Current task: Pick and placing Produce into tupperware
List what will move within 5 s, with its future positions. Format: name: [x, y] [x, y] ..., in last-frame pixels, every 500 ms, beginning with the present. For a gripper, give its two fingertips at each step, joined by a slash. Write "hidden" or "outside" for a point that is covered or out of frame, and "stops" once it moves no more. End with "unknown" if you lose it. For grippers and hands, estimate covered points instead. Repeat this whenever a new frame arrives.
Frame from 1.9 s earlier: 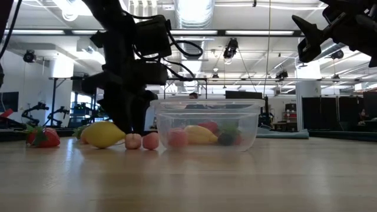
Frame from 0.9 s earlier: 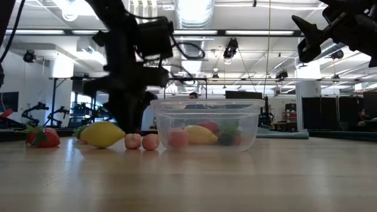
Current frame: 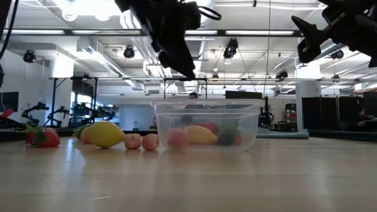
dark purple grape: [186, 120] [179, 128] stops
small pink apple: [151, 142] [151, 142] [151, 142] [151, 142] [148, 133] [143, 118] [163, 117] [220, 138] [221, 139] stops
small pink apple: [133, 141] [133, 141] [133, 141] [133, 141] [129, 141] [123, 140] [118, 140] [114, 140] stops
robot's left gripper: [194, 56]/[194, 47] [145, 68]/[133, 57] [149, 101]/[138, 94] [159, 118]/[147, 114] [160, 126]/[154, 125] [159, 125]/[155, 125] [167, 50]/[164, 46] [206, 51]/[206, 43] [161, 52]/[156, 45] [133, 59]/[124, 54] [125, 91]/[113, 89]

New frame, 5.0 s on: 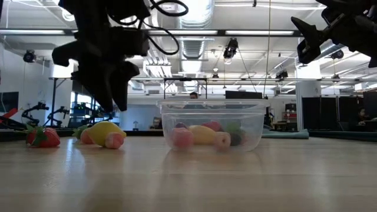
yellow lemon: [106, 134] [105, 134] [104, 134] [113, 124] [155, 84] [186, 84] [189, 104] [186, 130] stops
robot's left gripper: [125, 91]/[113, 89] [116, 111]/[103, 111] [114, 126]/[100, 129] [113, 125]/[102, 127] [172, 62]/[165, 59] [202, 68]/[199, 63] [181, 60]/[176, 54] [135, 86]/[115, 79] [129, 109]/[107, 106] [126, 122]/[105, 122] [126, 123]/[116, 123]

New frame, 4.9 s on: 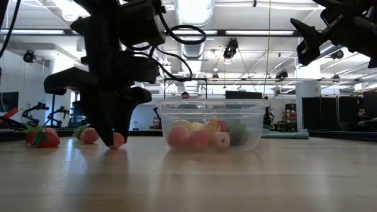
small pink apple: [115, 140] [114, 140] [178, 70] [193, 89] [208, 109] [223, 128] stops
pink peach: [90, 135] [90, 135] [90, 135] [90, 135] [90, 135] [90, 135] [93, 135] [96, 135] stops
robot's left gripper: [125, 124]/[113, 124] [124, 126]/[116, 126] [180, 51]/[176, 48] [185, 71]/[182, 65] [108, 99]/[109, 96] [87, 120]/[84, 122] [96, 125]/[95, 127] [103, 126]/[103, 127] [104, 127]/[103, 129] [101, 129]/[99, 132] [97, 130]/[95, 131]

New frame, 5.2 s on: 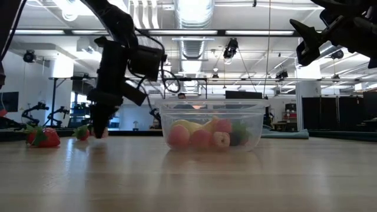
pink peach: [100, 131] [179, 84] [202, 98] [197, 111] [193, 120] stops
red strawberry: [81, 133] [81, 133] [81, 133] [81, 133] [81, 133] [81, 133] [81, 133] [83, 133] [84, 133] [112, 131] [156, 127]
robot's left gripper: [99, 126]/[97, 128] [176, 78]/[177, 73] [209, 81]/[209, 72] [157, 92]/[158, 86] [110, 101]/[118, 104] [76, 108]/[92, 110] [78, 112]/[97, 114] [73, 125]/[91, 129] [78, 129]/[90, 132] [95, 120]/[103, 121] [162, 53]/[164, 40]

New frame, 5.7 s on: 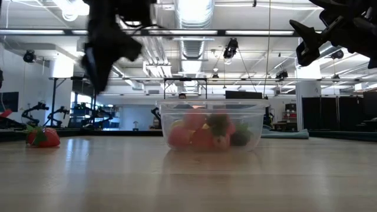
red strawberry: hidden hidden hidden hidden [133, 81] [148, 90] [174, 106] [200, 122] [206, 125] stops
robot's left gripper: [110, 81]/[114, 73] [47, 97]/[59, 97] [42, 123]/[54, 127] [43, 129]/[52, 133] [70, 117]/[76, 117] [171, 51]/[174, 42] [182, 76]/[188, 62] [81, 71]/[58, 57] [55, 113]/[30, 108] [49, 129]/[31, 129] [52, 131]/[42, 131]

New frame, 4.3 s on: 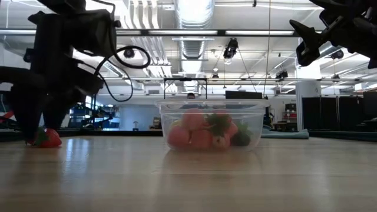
small pink apple: [229, 130] [229, 130] [229, 130] [229, 130] [228, 133] [228, 138] stops
red strawberry: [219, 122] [219, 122] [219, 122] [219, 122] [222, 123] [230, 126] stops
red strawberry: [48, 138] [48, 138] [85, 114] [168, 69] [196, 92] [204, 120] stops
red strawberry: [37, 137] [37, 137] [37, 137] [37, 137] [37, 137] [37, 137] [37, 137] [37, 137] [37, 137] [52, 130] [162, 83]
robot's left gripper: [50, 123]/[29, 121] [51, 130]/[37, 130] [64, 125]/[56, 125] [177, 48]/[172, 45] [196, 61]/[189, 59] [98, 85]/[94, 84] [35, 111]/[27, 114] [43, 121]/[35, 122] [35, 131]/[23, 133] [36, 131]/[29, 132] [165, 79]/[165, 75]

